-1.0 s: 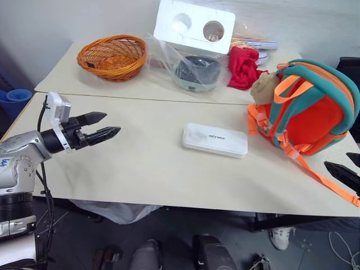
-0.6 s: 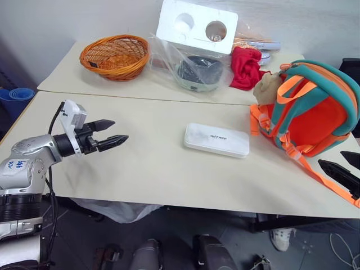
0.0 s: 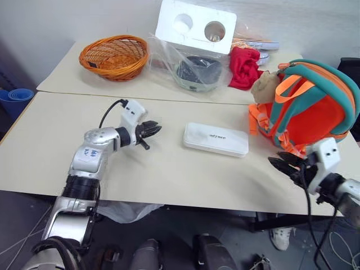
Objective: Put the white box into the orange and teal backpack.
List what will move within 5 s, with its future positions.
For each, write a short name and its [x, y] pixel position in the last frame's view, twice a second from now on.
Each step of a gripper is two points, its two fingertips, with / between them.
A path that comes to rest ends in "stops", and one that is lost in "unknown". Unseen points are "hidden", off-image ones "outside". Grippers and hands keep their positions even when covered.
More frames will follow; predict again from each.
white rectangular box: [216, 140] [216, 140] [214, 143] [214, 144] [213, 144] [214, 139] [200, 123] [188, 99] [176, 94] [166, 74] [191, 73]
orange and teal backpack: [309, 107] [309, 107] [309, 107] [309, 107] [309, 107] [309, 107] [309, 107] [308, 104] [304, 100] [284, 120] [272, 135]
beige plush keychain: [265, 88] [265, 88] [265, 88] [265, 88] [265, 88] [265, 88] [265, 88] [264, 86] [261, 83] [237, 113] [234, 132]
left gripper: [162, 127]/[159, 123] [183, 135]/[182, 133] [182, 141]/[181, 140] [175, 138]/[172, 140] [193, 141]/[189, 146] [199, 138]/[195, 143] [183, 123]/[180, 126] [167, 103]/[164, 107] [156, 99]/[153, 103] [146, 81]/[143, 86] [159, 85]/[156, 89]
right gripper: [268, 157]/[277, 152] [250, 149]/[252, 148] [245, 152]/[247, 150] [247, 149]/[249, 147] [244, 148]/[247, 146] [244, 151]/[246, 149] [263, 145]/[269, 141] [261, 117]/[278, 111] [255, 109]/[276, 102] [245, 146]/[267, 130] [257, 168]/[271, 152]

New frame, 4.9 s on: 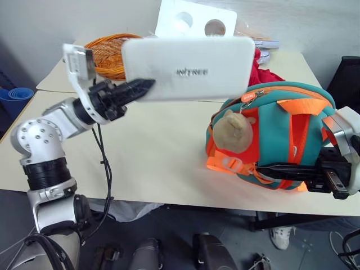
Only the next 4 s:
white rectangular box: [188, 69] [202, 88] [216, 118] [245, 123] hidden hidden hidden hidden hidden
orange and teal backpack: [272, 135] [274, 136] [278, 134] [280, 133] [276, 133] [276, 130] [275, 130] [263, 127] [276, 120]
beige plush keychain: [233, 132] [237, 136] [246, 139] [243, 137] [238, 136] [242, 129] [239, 125] [192, 133] [203, 145]
left gripper: [156, 81]/[152, 87] [173, 101]/[169, 100] [196, 129]/[194, 116] [225, 133]/[223, 120] [232, 134]/[231, 103] [245, 142]/[241, 110] [240, 135]/[235, 115] [189, 136]/[185, 123] [201, 148]/[198, 139]
right gripper: [255, 168]/[270, 152] [264, 168]/[277, 153] [260, 161]/[274, 147] [255, 158]/[271, 146] [248, 159]/[265, 146] [248, 154]/[265, 142] [248, 154]/[265, 142] [261, 152]/[273, 143] [263, 138]/[275, 132]

